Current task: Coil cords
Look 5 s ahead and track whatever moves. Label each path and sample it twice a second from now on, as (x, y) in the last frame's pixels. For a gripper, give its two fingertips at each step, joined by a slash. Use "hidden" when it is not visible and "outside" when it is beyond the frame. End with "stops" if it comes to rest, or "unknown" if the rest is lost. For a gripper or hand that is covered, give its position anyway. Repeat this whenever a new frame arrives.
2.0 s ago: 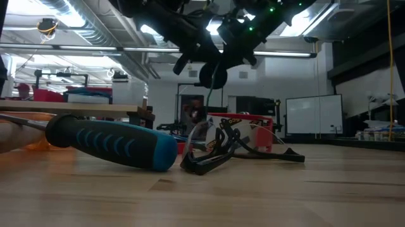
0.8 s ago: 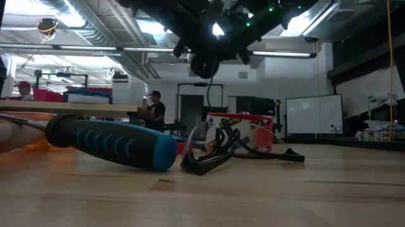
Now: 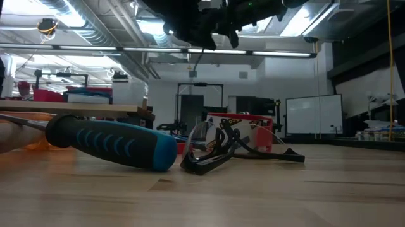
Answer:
black spool: (199, 36) (199, 31) (204, 30) (209, 30) (214, 31) (218, 31) (219, 27) (223, 15) (235, 14) stops
green cord: (189, 78) (173, 79) (180, 79) (190, 75) (201, 70) (207, 67) (208, 65) (199, 70) (198, 70) (201, 69) (202, 70)
robot's left gripper: (212, 48)/(214, 48) (208, 55)/(210, 55) (207, 56)/(208, 56) (209, 56)/(209, 56) (209, 56)/(211, 56) (211, 57)/(215, 57) (215, 54)/(216, 54) (207, 64)/(207, 64) (193, 76)/(193, 76) (211, 68)/(211, 68) (193, 84)/(193, 84)
robot's right gripper: (202, 30)/(202, 30) (202, 25)/(202, 25) (209, 28)/(209, 28) (218, 30)/(218, 30) (219, 30)/(219, 30) (220, 32)/(220, 32) (219, 28)/(219, 28) (222, 11)/(222, 11) (237, 10)/(237, 10) stops

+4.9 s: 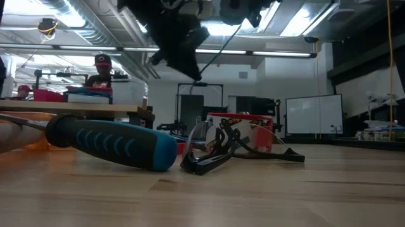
black spool: (234, 8) (251, 35) (261, 63) (254, 76) (237, 64) (221, 51) (211, 40) (209, 30) (211, 19) (215, 8) (218, 6)
green cord: (204, 69) (199, 75) (208, 74) (214, 67) (223, 64) (232, 62) (229, 64) (220, 67) (212, 65) (218, 52) (220, 49)
robot's left gripper: (198, 80)/(198, 80) (192, 83)/(192, 83) (194, 84)/(194, 84) (215, 69)/(215, 69) (233, 42)/(233, 42) (237, 36)/(237, 36) (225, 47)/(225, 47) (222, 48)/(222, 48) (215, 57)/(215, 57) stops
robot's right gripper: (233, 8)/(233, 8) (251, 32)/(251, 32) (258, 61)/(258, 61) (254, 73)/(254, 73) (236, 62)/(236, 62) (222, 49)/(222, 49) (217, 40)/(217, 40) (207, 20)/(207, 20) (218, 18)/(218, 18) (219, 3)/(219, 3) outside

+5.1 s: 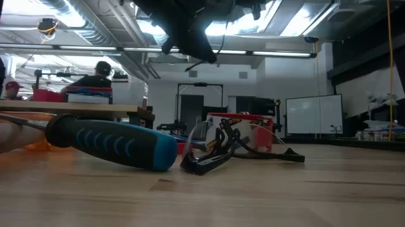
black spool: (219, 6) (242, 23) (247, 42) (240, 59) (232, 63) (223, 65) (216, 65) (220, 68) (220, 70) (221, 73) (223, 75)
green cord: (220, 49) (214, 58) (213, 58) (210, 57) (208, 54) (206, 54) (204, 54) (203, 57) (205, 57) (207, 58) (208, 59)
robot's left gripper: (214, 61)/(214, 61) (201, 72)/(201, 72) (201, 71)/(201, 71) (201, 64)/(201, 64) (203, 63)/(203, 63) (210, 54)/(210, 54) (211, 53)/(211, 53) (209, 57)/(209, 57) (205, 64)/(205, 64) (205, 70)/(205, 70) (215, 57)/(215, 57)
robot's right gripper: (224, 1)/(224, 1) (243, 20)/(243, 20) (245, 40)/(245, 40) (238, 60)/(238, 60) (231, 60)/(231, 60) (223, 65)/(223, 65) (216, 62)/(216, 62) (220, 65)/(220, 65) (236, 80)/(236, 80) (232, 77)/(232, 77) (225, 71)/(225, 71)

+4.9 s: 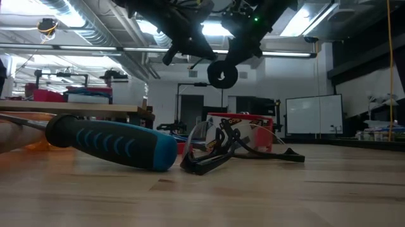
black spool: (222, 74) (225, 77) (228, 77) (226, 82) (220, 82) (210, 72) (200, 55) (191, 34) (189, 18) (191, 8) (194, 2)
green cord: (208, 59) (209, 59) (211, 63) (214, 60) (215, 58) (209, 58) (200, 48) (192, 29) (191, 15) (193, 6) (195, 2)
robot's left gripper: (215, 57)/(215, 57) (211, 62)/(211, 62) (209, 66)/(209, 66) (213, 54)/(213, 54) (220, 50)/(220, 50) (217, 52)/(217, 52) (209, 41)/(209, 41) (203, 23)/(203, 23) (206, 17)/(206, 17) (208, 12)/(208, 12) (207, 6)/(208, 7)
robot's right gripper: (224, 70)/(224, 70) (226, 72)/(226, 72) (231, 71)/(231, 71) (229, 75)/(229, 75) (221, 76)/(221, 76) (214, 69)/(214, 69) (206, 53)/(206, 53) (194, 29)/(194, 29) (191, 19)/(191, 19) (194, 1)/(194, 1) outside

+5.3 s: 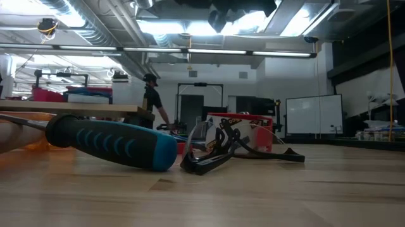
black spool: (194, 1) (197, 0) hidden hidden (196, 0) (191, 25) (187, 20) (186, 19) (185, 16) (184, 14) (190, 19)
green cord: (195, 1) hidden hidden hidden hidden (196, 17) (192, 15) (192, 14) (191, 12) (191, 11) (199, 15)
robot's left gripper: (207, 6)/(208, 7) (206, 1)/(207, 1) outside outside outside (200, 1)/(203, 0) (206, 2)/(213, 1) outside/(215, 1) (214, 2)/(217, 3) (212, 15)/(213, 15) (210, 21)/(210, 21)
robot's right gripper: outside outside outside outside outside (195, 22)/(195, 23) (191, 16)/(191, 16) (189, 14)/(189, 14) (188, 10)/(188, 10) stops

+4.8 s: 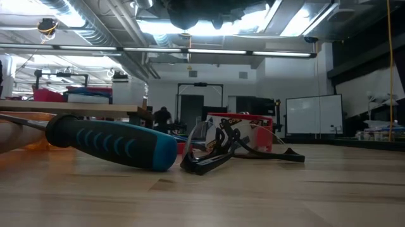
black spool: (184, 13) (198, 27) (210, 38) (217, 38) (218, 37) (220, 38) (221, 38) (219, 40) (212, 49) (204, 55) (189, 68)
green cord: (192, 11) (210, 21) (225, 30) (229, 31) (230, 30) (231, 30) (231, 30) (228, 33) (220, 42) (206, 52) (189, 66)
robot's left gripper: (211, 18)/(211, 18) (208, 17)/(209, 17) (207, 14)/(212, 13) (204, 18)/(208, 18) (211, 26)/(216, 25) (208, 37)/(212, 35) (209, 36)/(210, 36) (211, 34)/(211, 34) (201, 47)/(201, 47) (193, 53)/(193, 53) (179, 64)/(179, 64)
robot's right gripper: (188, 10)/(188, 10) (191, 14)/(191, 14) (211, 37)/(211, 37) (216, 39)/(216, 39) (216, 32)/(216, 32) (218, 33)/(218, 33) (218, 32)/(217, 32) (217, 28)/(216, 29) (216, 34)/(214, 36) (218, 48)/(216, 49) (224, 61)/(223, 61)

